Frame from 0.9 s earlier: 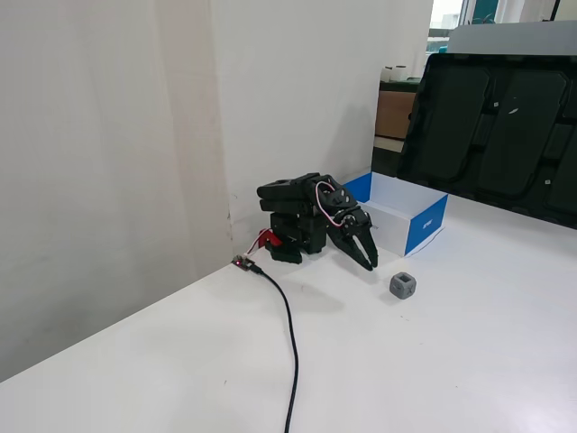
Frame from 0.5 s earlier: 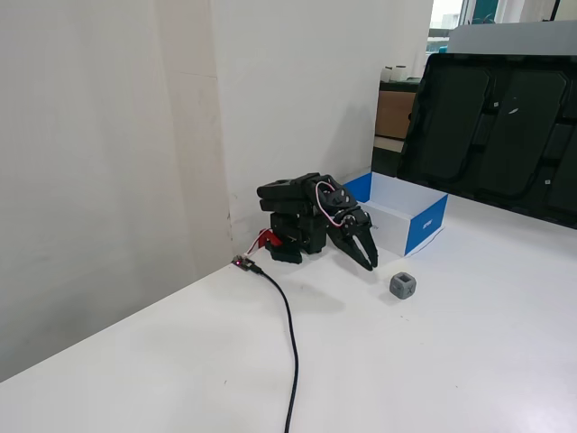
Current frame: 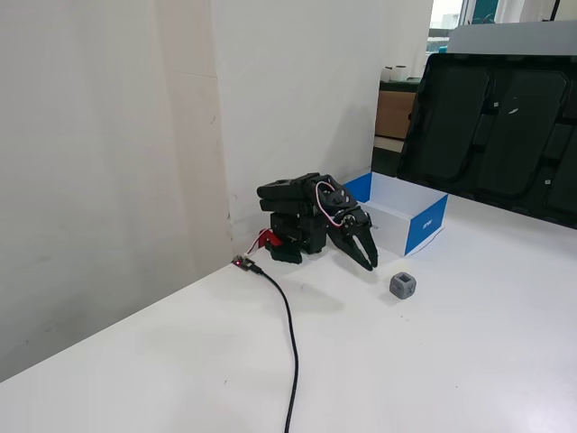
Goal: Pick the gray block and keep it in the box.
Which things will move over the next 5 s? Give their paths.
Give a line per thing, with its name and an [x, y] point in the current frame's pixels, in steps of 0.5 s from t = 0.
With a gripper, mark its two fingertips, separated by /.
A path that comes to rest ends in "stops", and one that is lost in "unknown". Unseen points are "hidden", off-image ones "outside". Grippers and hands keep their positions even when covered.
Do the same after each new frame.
gray block: [403, 285] [403, 285] [403, 285] [403, 285] [403, 285] [403, 285] [403, 285] [402, 284] [401, 281] [403, 268] [419, 211]
gripper: [373, 273]/[373, 273] [373, 273]/[373, 273] [375, 272]/[375, 272] [379, 261]/[379, 261] [387, 252]/[387, 252] [398, 255]/[399, 255] [400, 264]/[414, 270] [398, 279]/[411, 290] [397, 284]/[405, 291] [405, 272]/[414, 277] [421, 214]/[433, 213]

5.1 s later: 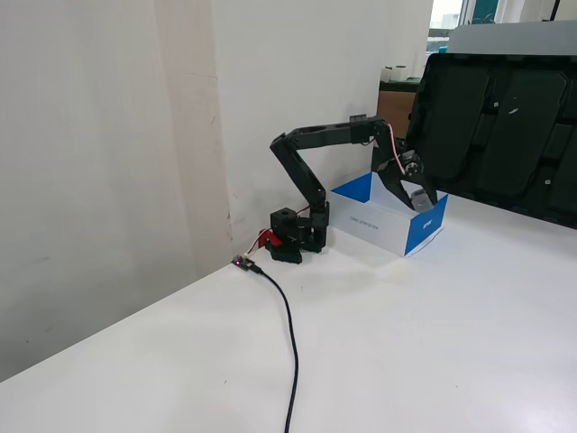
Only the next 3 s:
gripper: [418, 207]/[431, 205] [400, 187]/[411, 183] [396, 189]/[410, 184] [412, 215]/[412, 215] [390, 261]/[390, 261] [377, 267]/[377, 267] [369, 272]/[369, 272]

